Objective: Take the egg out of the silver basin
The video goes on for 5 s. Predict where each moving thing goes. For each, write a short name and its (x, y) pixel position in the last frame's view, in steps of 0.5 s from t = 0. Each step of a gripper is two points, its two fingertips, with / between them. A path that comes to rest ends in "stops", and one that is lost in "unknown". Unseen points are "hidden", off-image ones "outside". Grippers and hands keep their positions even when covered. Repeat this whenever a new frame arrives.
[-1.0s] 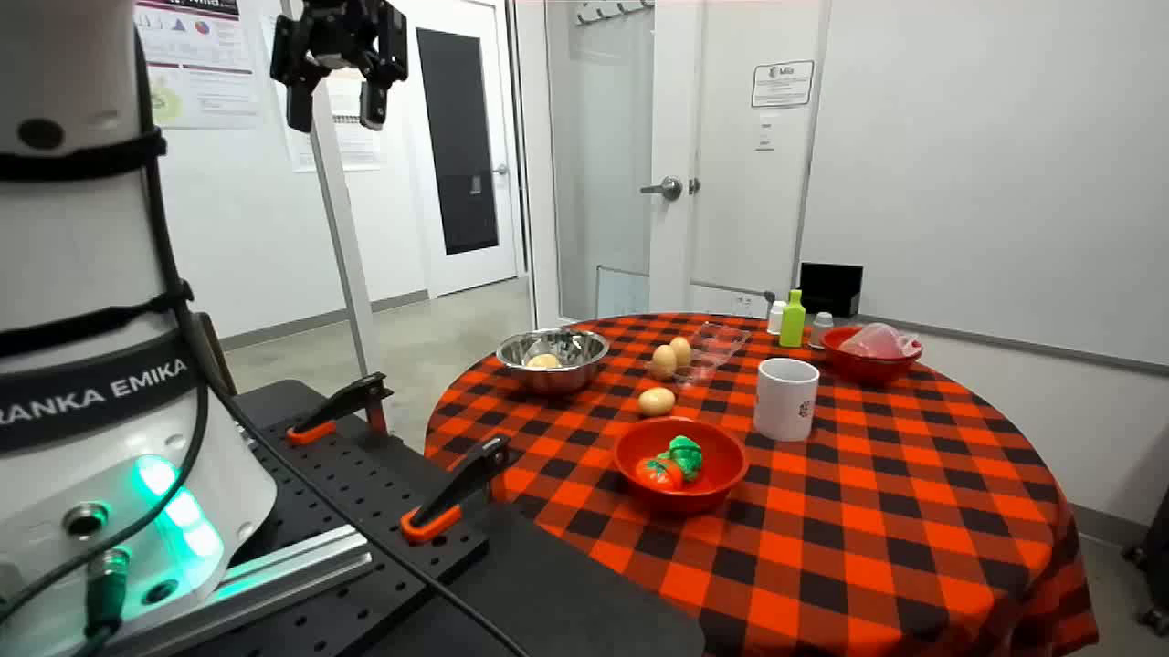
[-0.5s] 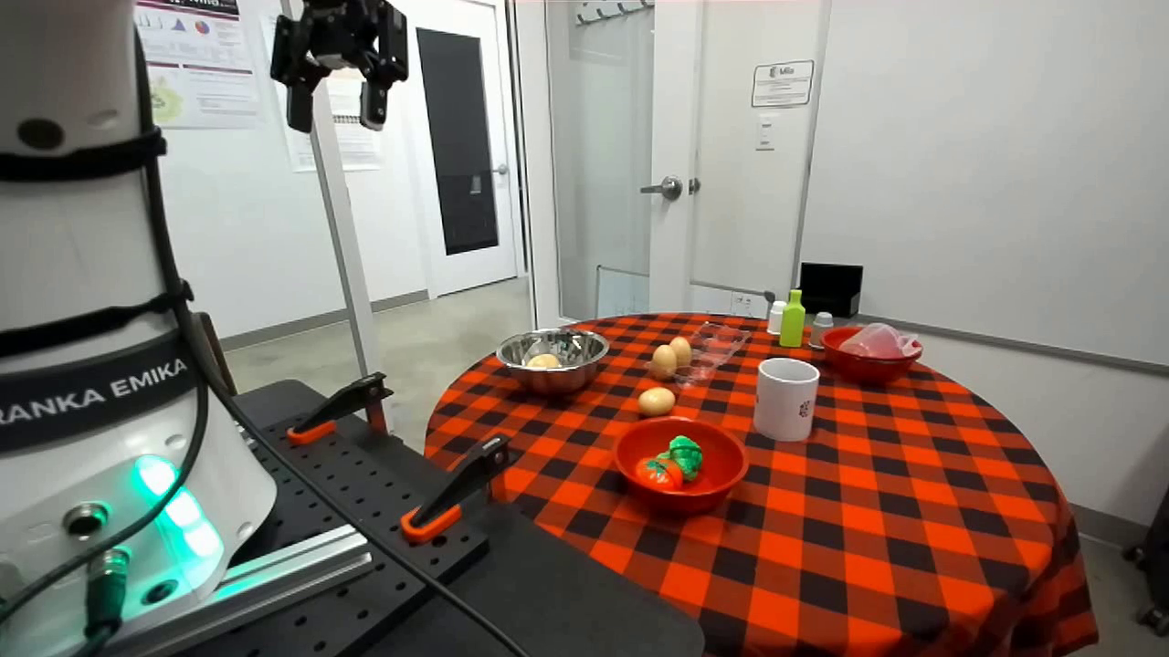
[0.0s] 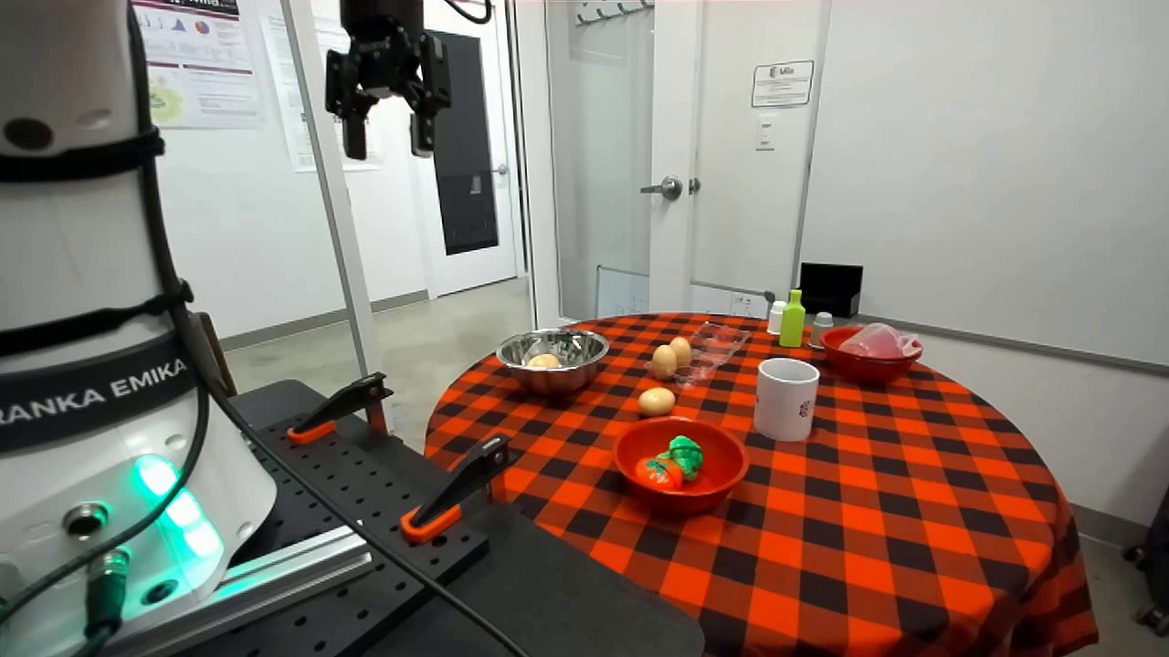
gripper: (425, 158)/(364, 162) (502, 217)/(446, 220) (538, 265)/(491, 263) (551, 297)/(509, 291) (555, 320)/(517, 310) (560, 335)/(526, 321) (564, 348)/(532, 333) (567, 361)/(536, 345) (566, 368)/(535, 351) (563, 373)/(532, 356) (557, 377)/(536, 365)

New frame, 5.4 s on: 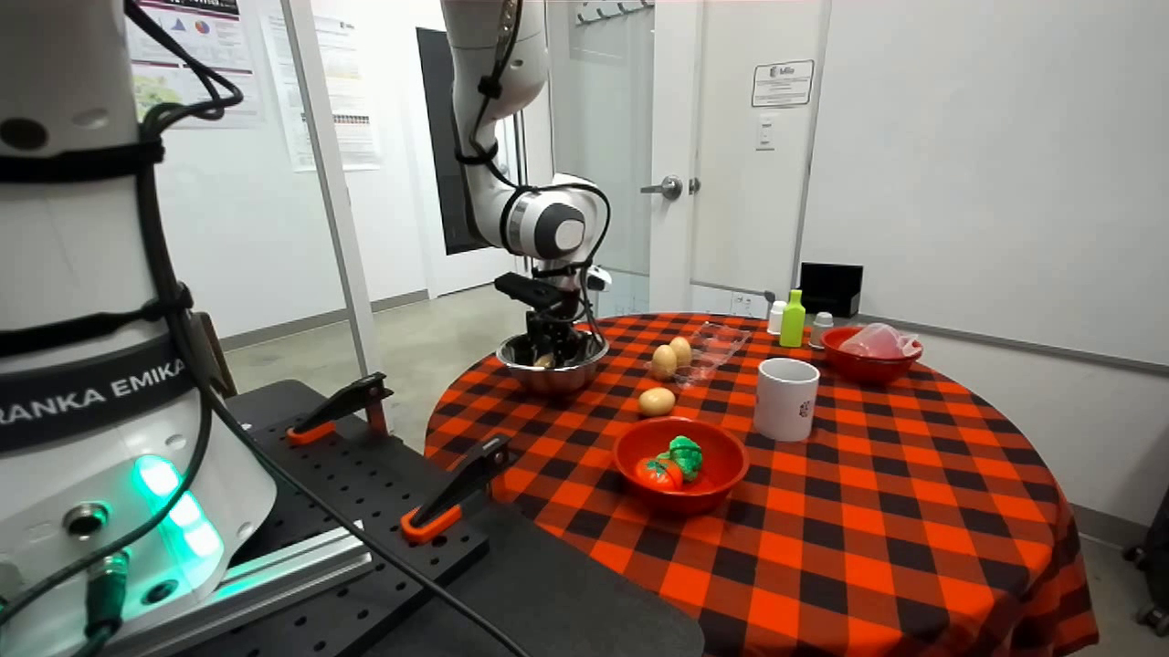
brown egg: (546, 365) (547, 353) (554, 308) (562, 298) (577, 337) (592, 375) (607, 403) (617, 411) stops
gripper: (555, 376)/(539, 367) (557, 363)/(541, 355) (567, 312)/(550, 308) (574, 306)/(558, 303) (582, 342)/(567, 339) (593, 385)/(579, 380) (616, 418)/(601, 412) (625, 422)/(611, 415) (628, 425)/(606, 414) (631, 419)/(603, 406) (636, 382)/(606, 375)

